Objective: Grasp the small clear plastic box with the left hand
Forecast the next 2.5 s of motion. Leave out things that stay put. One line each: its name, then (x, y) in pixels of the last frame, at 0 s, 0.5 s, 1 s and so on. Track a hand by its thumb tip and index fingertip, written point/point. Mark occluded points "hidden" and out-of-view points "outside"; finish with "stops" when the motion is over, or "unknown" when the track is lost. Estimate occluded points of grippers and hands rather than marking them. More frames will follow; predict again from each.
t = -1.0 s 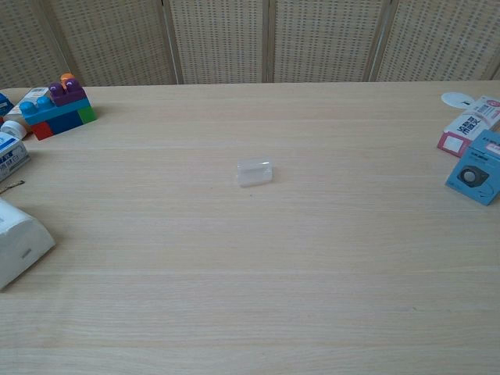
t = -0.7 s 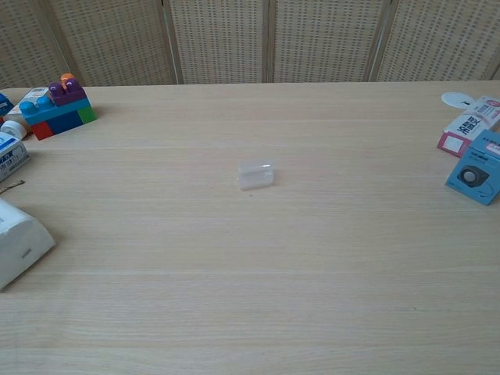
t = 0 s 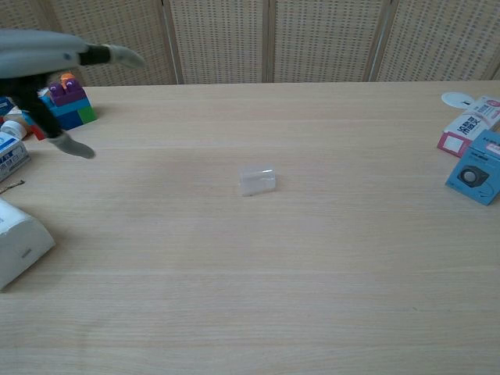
small clear plastic box: (258, 180) (258, 180) (258, 180) (258, 180) (252, 185) (279, 159)
left hand: (92, 155)/(143, 63) (211, 191)/(252, 121) (252, 209)/(281, 145) (250, 213)/(272, 159) (249, 205)/(266, 171) (277, 188)/(291, 152)

